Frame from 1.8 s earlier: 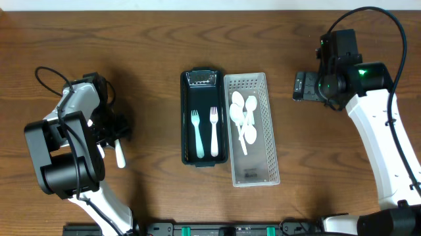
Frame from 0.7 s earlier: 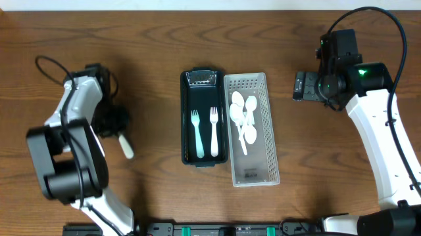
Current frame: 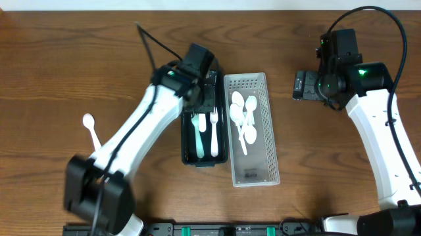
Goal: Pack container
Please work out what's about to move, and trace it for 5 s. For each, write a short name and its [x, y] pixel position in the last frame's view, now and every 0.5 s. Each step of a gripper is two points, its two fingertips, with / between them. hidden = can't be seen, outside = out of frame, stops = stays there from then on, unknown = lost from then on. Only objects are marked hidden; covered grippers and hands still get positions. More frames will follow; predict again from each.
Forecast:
white plastic fork: [202, 108] [195, 115] [192, 117] stops
white plastic spoon: [93, 136] [93, 136] [93, 136] [93, 136] [93, 136] [93, 136] [93, 136] [94, 136] [95, 136] [97, 136] [126, 132]
robot's left gripper: [200, 104]/[203, 104] [190, 112]/[208, 113] [85, 94]/[114, 79] [68, 126]/[91, 108] [77, 128]/[100, 113] [80, 127]/[103, 112] [81, 128]/[104, 114] [80, 127]/[103, 113] [85, 124]/[99, 116] [88, 124]/[97, 119] [89, 125]/[97, 120]
robot's right gripper: [298, 88]/[332, 91] [298, 88]/[332, 92] [298, 89]/[332, 93] [299, 93]/[333, 97] [299, 95]/[333, 99] [299, 96]/[333, 99] [299, 97]/[333, 100] stops

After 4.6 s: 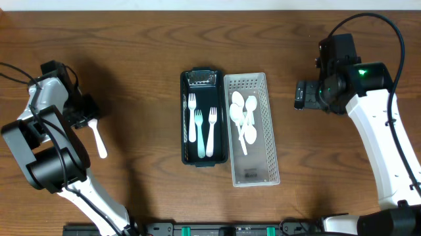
white plastic spoon: [97, 136] [133, 132] [169, 127] [205, 123] [204, 127] stops
clear perforated basket: [251, 130] [251, 130] [251, 130] [251, 130] [251, 130] [251, 130] [251, 130] [251, 129] [251, 124] [251, 119] [251, 118]
robot's left gripper: [88, 124]/[97, 119] [90, 125]/[98, 121] [142, 96]/[152, 95] [205, 100]/[214, 101] [199, 106]/[210, 107] [168, 85]/[202, 84] [96, 84]/[132, 69] [90, 96]/[125, 80] stops
robot's right gripper: [300, 100]/[334, 103] [300, 100]/[334, 103] [299, 98]/[333, 101] [299, 98]/[333, 101] [299, 99]/[334, 102] [297, 89]/[333, 91] [285, 96]/[285, 96] [245, 92]/[245, 92] [240, 85]/[241, 83] [245, 71]/[247, 70] [244, 69]/[265, 54]

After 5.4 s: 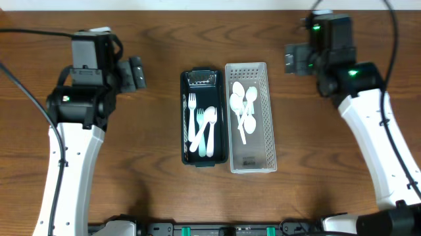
robot's left gripper: [95, 72]/[134, 67] [102, 74]/[140, 73] [99, 117]/[138, 114] [91, 141]/[131, 136] [91, 141]/[131, 136] [91, 141]/[131, 136] [91, 141]/[131, 136] [91, 141]/[131, 136] [91, 142]/[131, 137] [89, 159]/[128, 152] [90, 136]/[127, 128]
robot's right gripper: [294, 51]/[332, 48] [324, 56]/[363, 61] [334, 103]/[375, 113] [329, 131]/[369, 141] [325, 146]/[363, 155] [331, 141]/[370, 150] [316, 127]/[352, 132] [313, 129]/[348, 133] stops

